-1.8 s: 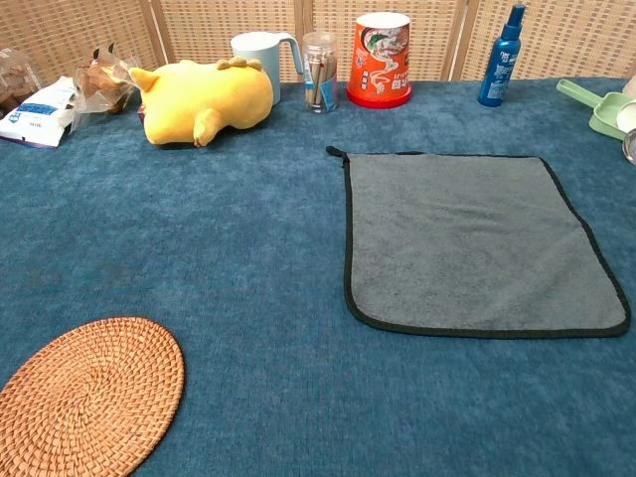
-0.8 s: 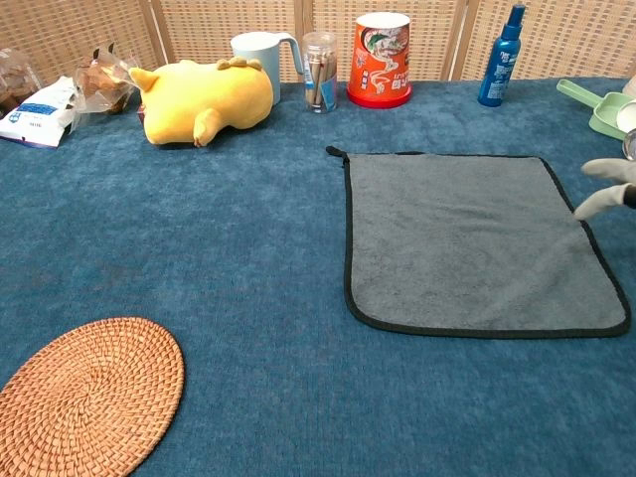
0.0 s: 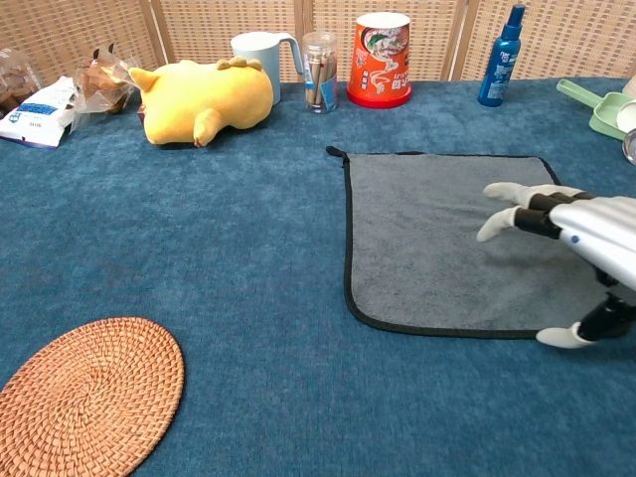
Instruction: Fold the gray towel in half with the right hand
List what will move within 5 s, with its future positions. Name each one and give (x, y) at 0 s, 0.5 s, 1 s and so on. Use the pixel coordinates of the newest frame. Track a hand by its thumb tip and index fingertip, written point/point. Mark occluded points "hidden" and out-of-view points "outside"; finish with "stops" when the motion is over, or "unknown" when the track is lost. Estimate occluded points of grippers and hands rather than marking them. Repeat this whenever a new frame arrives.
gray and blue towel: (471, 245) (471, 245) (471, 245) (470, 243) (470, 241) (470, 241) (468, 238) (466, 224) (462, 212) (457, 203) (454, 194)
right robot hand: (538, 337)/(479, 240) (509, 340)/(450, 248) (489, 339)/(432, 255) (477, 318)/(434, 260) (472, 306)/(452, 279) (472, 304)/(468, 295) (471, 292)/(470, 285) (460, 236)/(458, 227) (445, 194)/(442, 185) (428, 180)/(424, 172) (415, 164)/(411, 157)

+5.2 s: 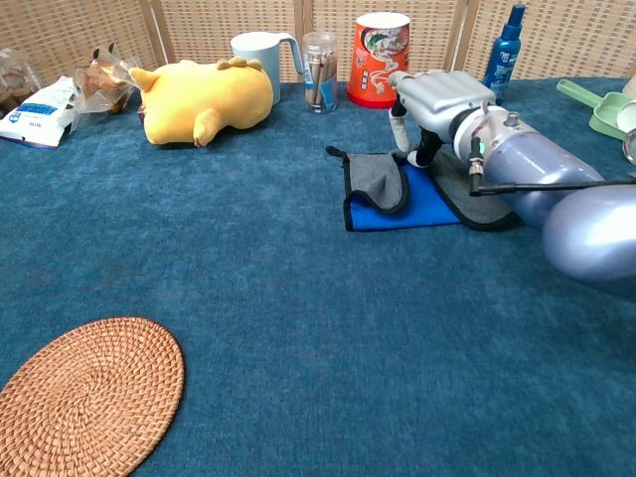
right robot hand: (409, 157)/(405, 150) (416, 178)/(387, 84) (401, 166)/(372, 74) (427, 186)/(383, 81) (468, 209)/(414, 103) (481, 229)/(425, 128) (476, 219)/(441, 163) (476, 193)/(462, 182) (491, 162)/(482, 160) (507, 148)/(492, 114) (518, 146)/(495, 55)

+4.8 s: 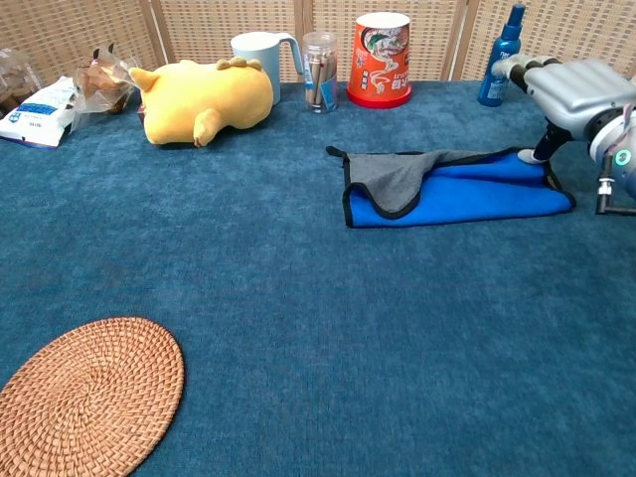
right robot hand: (519, 155)/(493, 73) (517, 133)/(499, 29) (476, 173)/(448, 87) (439, 209)/(405, 137) (418, 225)/(388, 161) (408, 216)/(387, 160) (394, 215)/(377, 160) (381, 201)/(378, 175) (372, 204)/(360, 156) (371, 212)/(350, 141) (370, 211)/(358, 170)

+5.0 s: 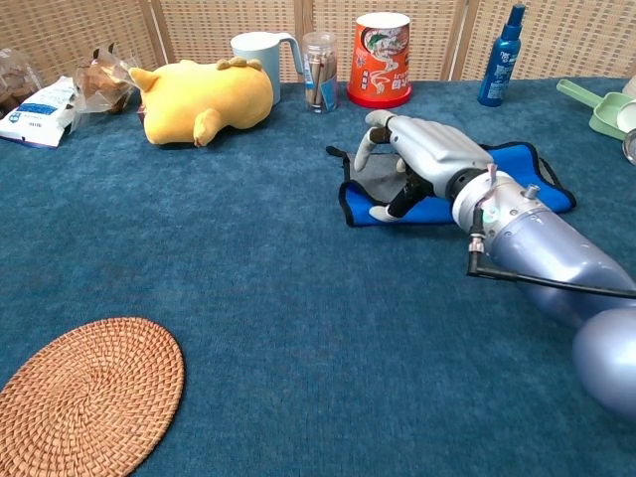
right robot hand: (370, 211)/(358, 170) (368, 196)/(358, 180) (372, 195)/(365, 187) (370, 190)/(364, 187) (360, 169)/(354, 167) (348, 161)/(342, 159) (334, 155)/(328, 153) (334, 164)/(318, 100) (342, 155)/(325, 50) (390, 136)/(363, 12) (524, 134)/(524, 1)

